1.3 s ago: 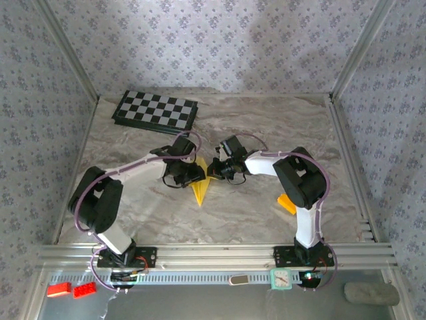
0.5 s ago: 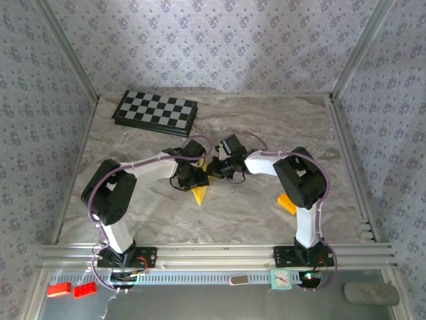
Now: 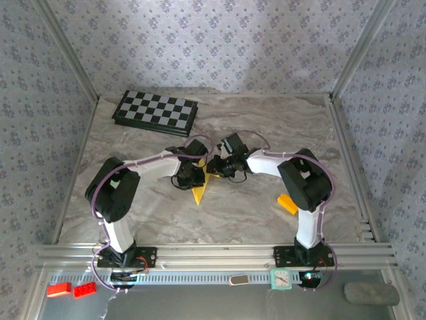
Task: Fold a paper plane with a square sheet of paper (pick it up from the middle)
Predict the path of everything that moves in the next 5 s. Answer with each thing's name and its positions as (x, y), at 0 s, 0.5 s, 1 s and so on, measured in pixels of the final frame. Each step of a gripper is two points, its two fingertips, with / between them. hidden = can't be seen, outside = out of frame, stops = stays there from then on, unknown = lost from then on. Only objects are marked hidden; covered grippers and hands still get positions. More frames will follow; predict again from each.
yellow paper plane: (201, 178) (204, 157) (205, 152) (206, 147) (207, 143) stops
robot's left gripper: (196, 186)/(199, 186) (201, 163)/(203, 163) (208, 148)/(211, 148) (203, 150)/(210, 150) (201, 151)/(212, 151) (202, 150)/(213, 150) (202, 143)/(217, 141) (174, 120)/(199, 115) (105, 150)/(129, 139) (105, 168)/(128, 160) (117, 160)/(139, 156)
robot's right gripper: (208, 171)/(211, 173) (236, 154)/(250, 159) (249, 155)/(263, 160) (249, 156)/(263, 161) (249, 156)/(263, 162) (249, 156)/(263, 162) (250, 156)/(264, 161) (259, 131)/(283, 137) (299, 139)/(324, 148) (298, 161)/(322, 168) (291, 154)/(314, 158)

